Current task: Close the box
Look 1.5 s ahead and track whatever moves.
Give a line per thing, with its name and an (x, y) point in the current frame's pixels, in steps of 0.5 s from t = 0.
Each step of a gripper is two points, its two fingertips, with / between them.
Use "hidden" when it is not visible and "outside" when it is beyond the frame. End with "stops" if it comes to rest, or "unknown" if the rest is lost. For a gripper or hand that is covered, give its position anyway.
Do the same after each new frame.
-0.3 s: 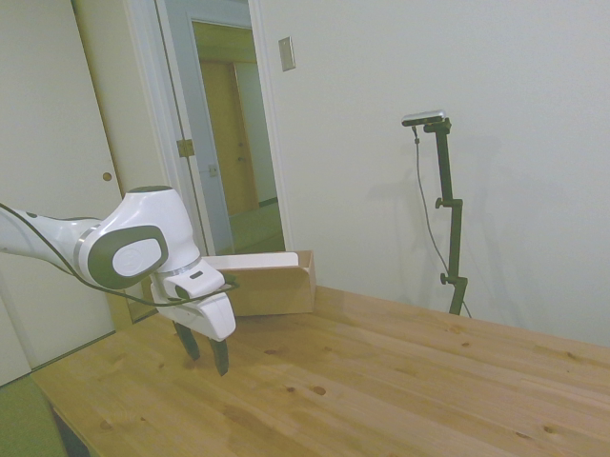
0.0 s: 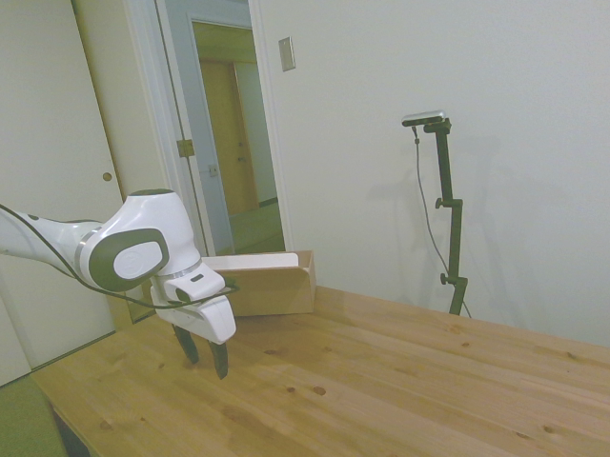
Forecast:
brown cardboard box with hinged lid: (233, 284) (233, 284) (233, 274) (233, 268)
gripper: (223, 369)/(198, 357) (222, 320)/(196, 313) (246, 274)/(219, 274) (260, 236)/(234, 241)

